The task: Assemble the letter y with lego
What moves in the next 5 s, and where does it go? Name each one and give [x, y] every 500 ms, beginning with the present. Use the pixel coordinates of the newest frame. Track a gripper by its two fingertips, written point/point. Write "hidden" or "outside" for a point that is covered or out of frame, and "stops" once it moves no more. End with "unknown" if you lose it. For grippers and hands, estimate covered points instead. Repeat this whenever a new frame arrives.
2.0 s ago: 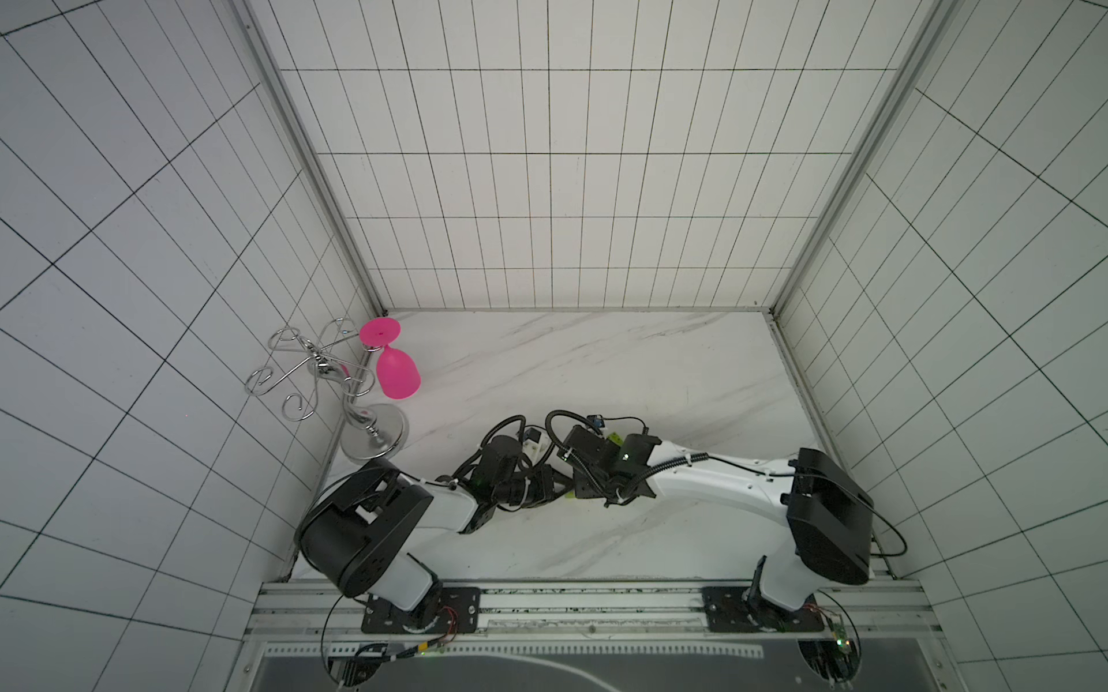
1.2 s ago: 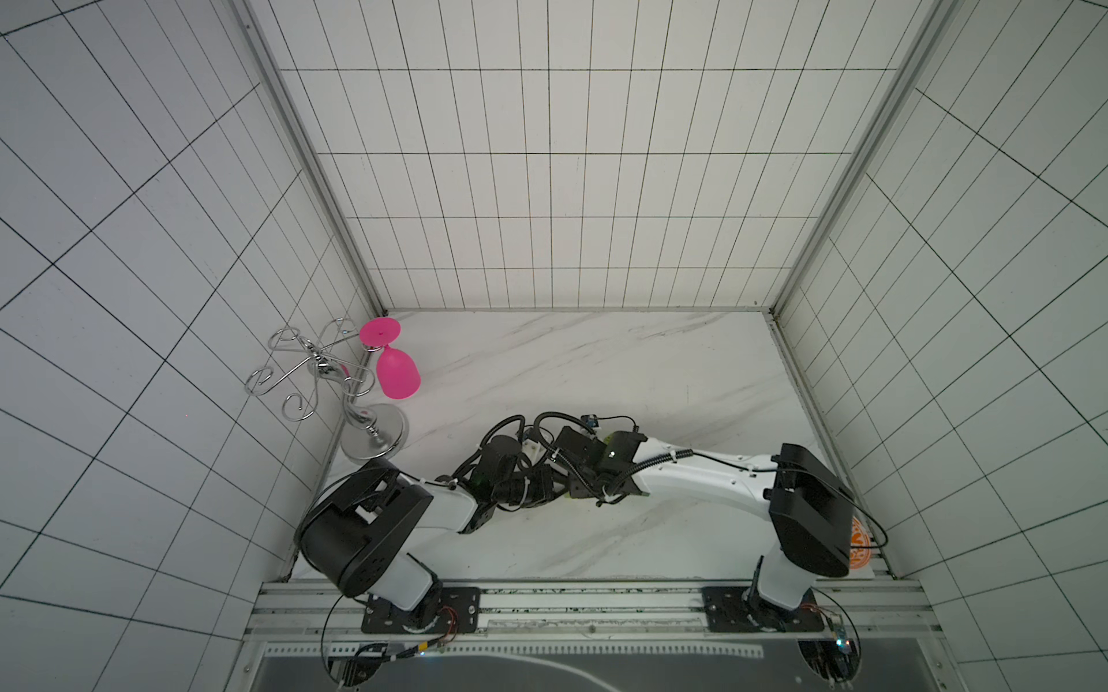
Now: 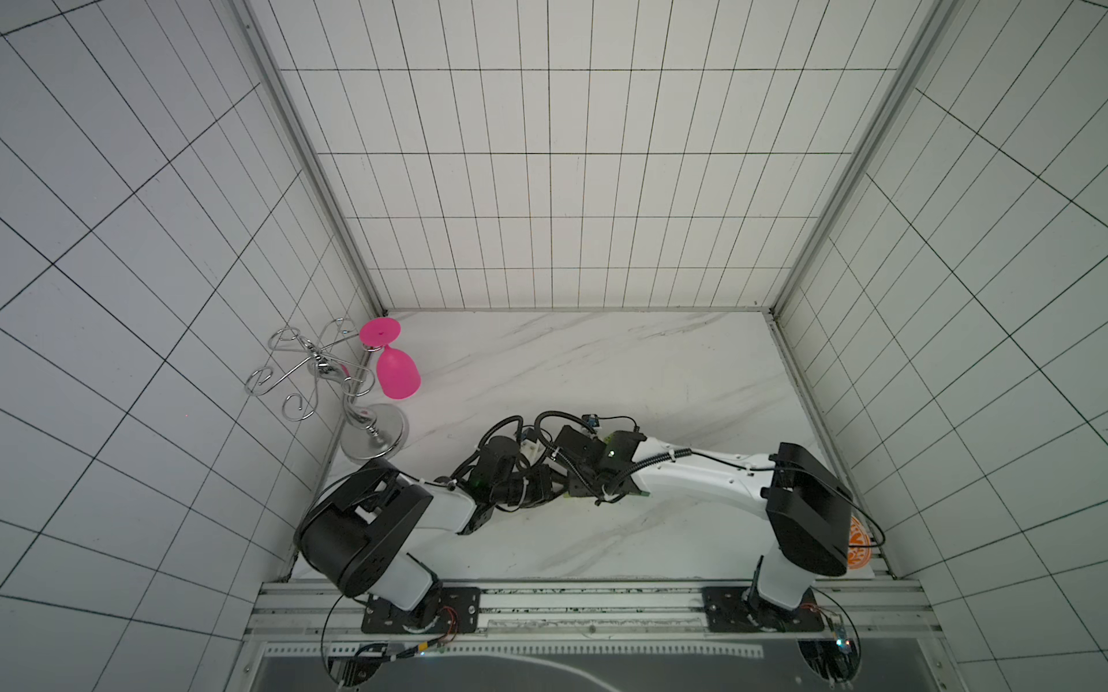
right gripper: [580, 474]/[580, 491] [578, 474]/[578, 492] [578, 473]/[578, 495] [599, 446]/[599, 470] [611, 424]/[616, 446] [610, 424]/[619, 445] [609, 429]/[618, 450] stops

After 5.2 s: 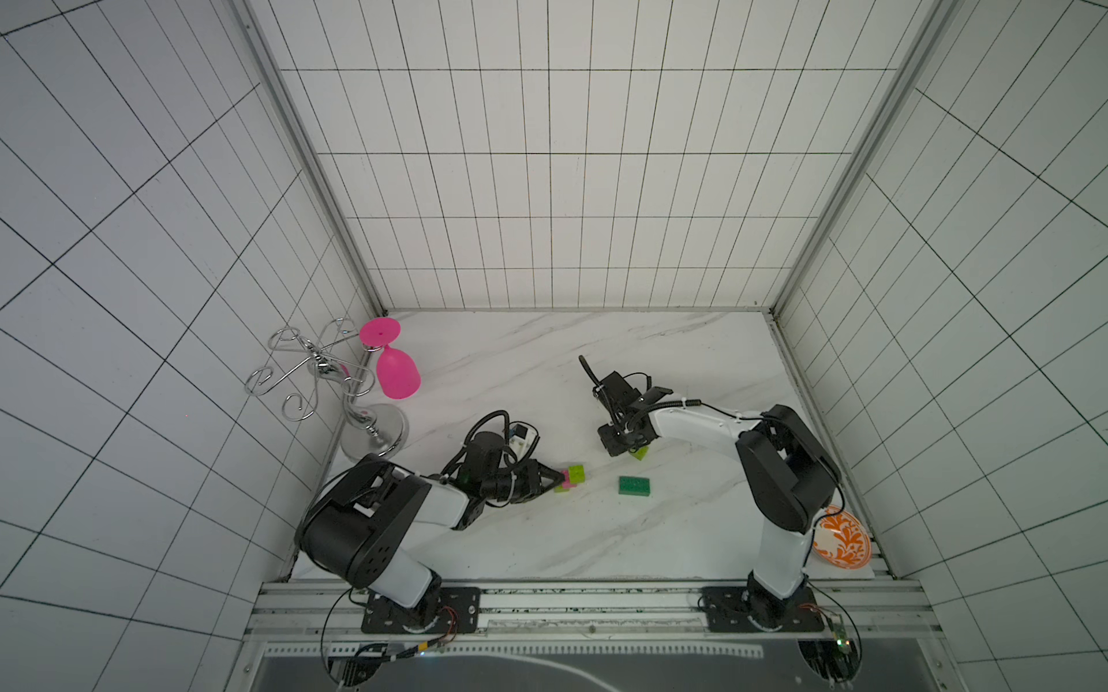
right gripper: [606, 436]/[613, 452] [594, 450]/[596, 465] [608, 471]/[608, 486] [611, 475]/[611, 491] stops

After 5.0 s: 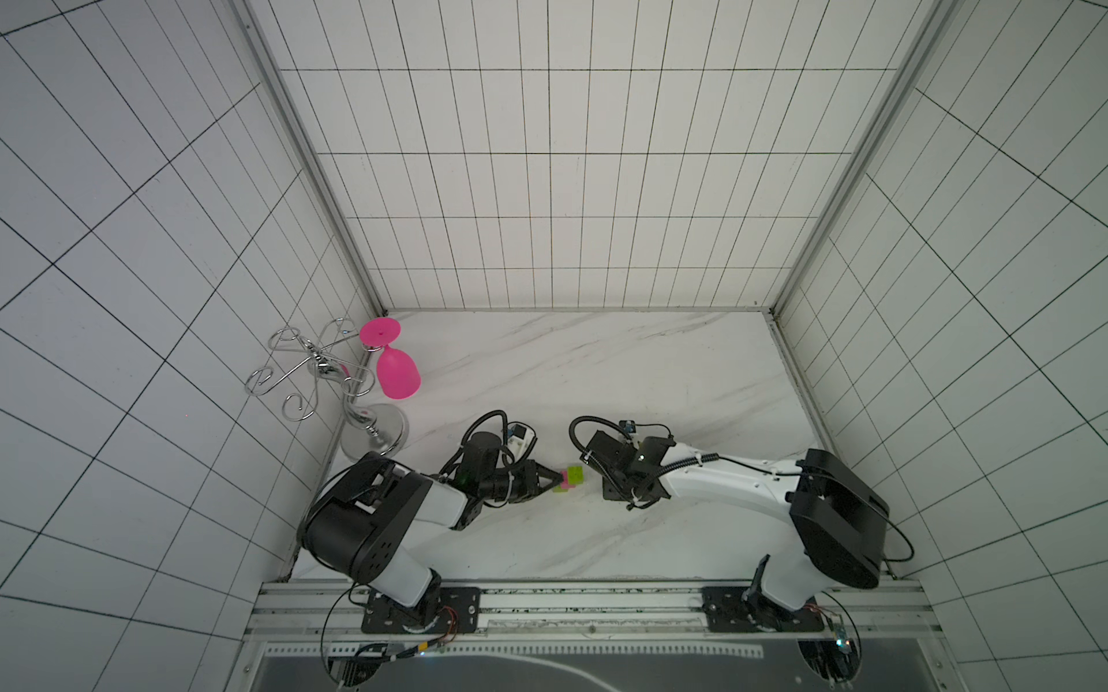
right gripper: [616, 481]/[616, 497] [618, 481]/[618, 497] [615, 479]/[615, 495] [612, 478]/[612, 493] [613, 477]/[613, 493] [616, 480]/[616, 495] [618, 483]/[618, 498] [620, 483]/[620, 498] [620, 483]/[620, 498] [616, 472]/[616, 495] [627, 441]/[630, 462]

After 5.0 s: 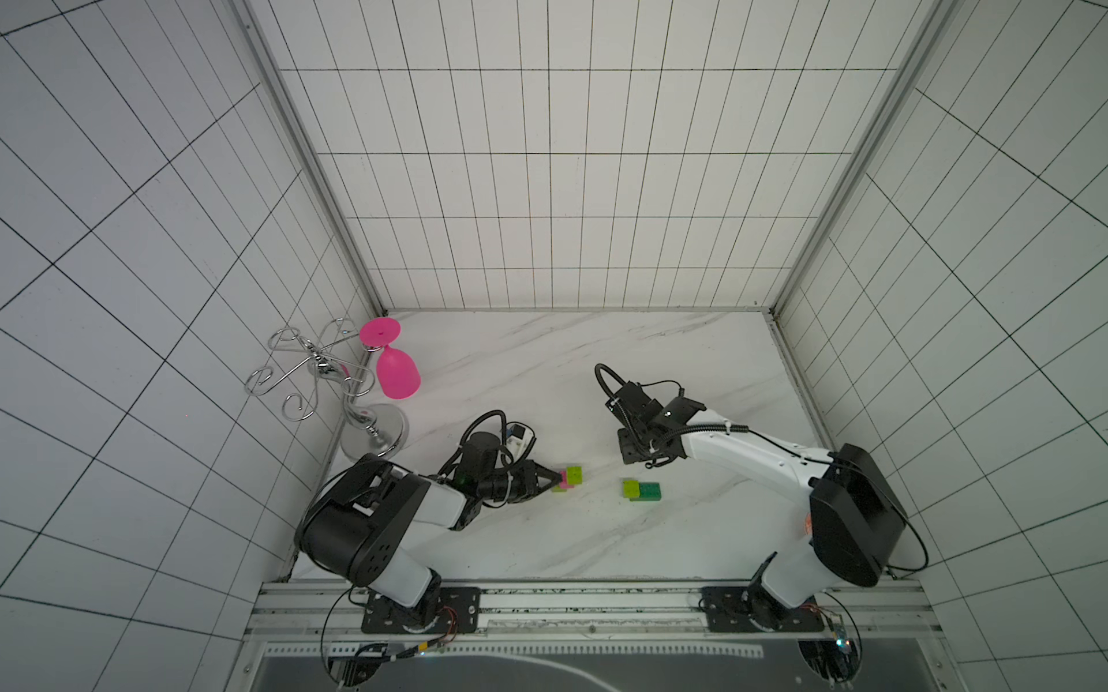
right gripper: [627, 441]/[630, 462] [627, 431]/[641, 452] [629, 441]/[644, 460] [630, 445]/[646, 464] [631, 445]/[646, 463] [633, 446]/[646, 462] [634, 446]/[646, 462] [634, 446]/[644, 462] [643, 441]/[651, 457] [656, 441]/[660, 457] [656, 473]/[660, 490]

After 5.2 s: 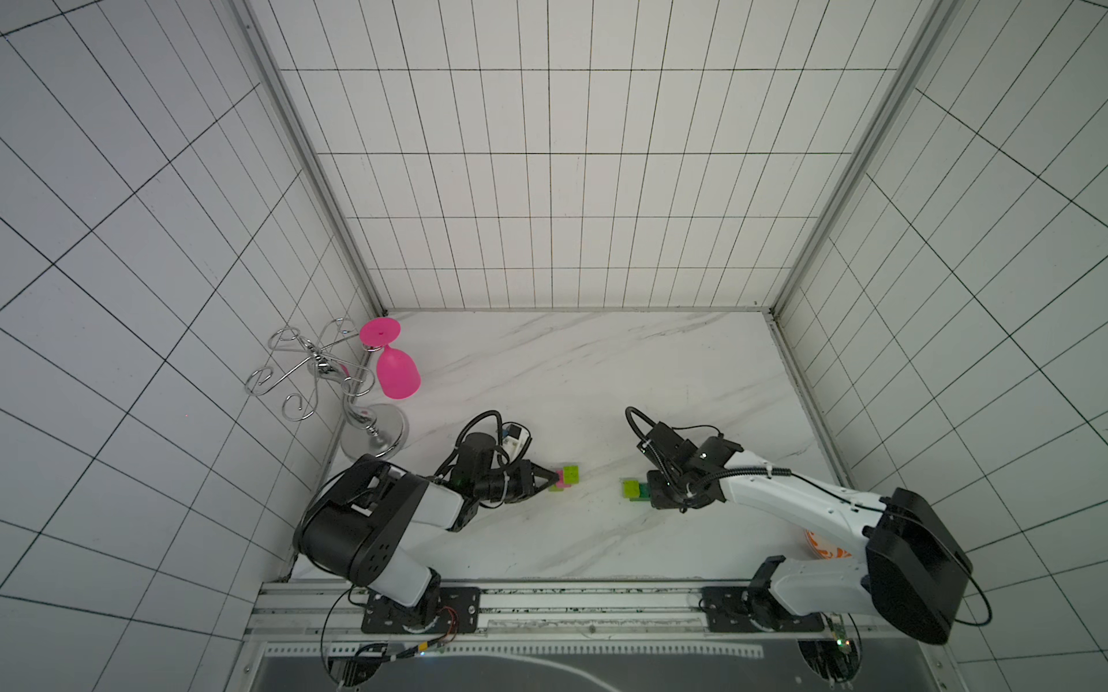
right gripper: [656, 486]/[660, 503] [656, 486]/[660, 503] [656, 486]/[660, 503] [657, 475]/[660, 492] [660, 446]/[663, 464] [660, 441]/[663, 460] [656, 432]/[661, 456] stops

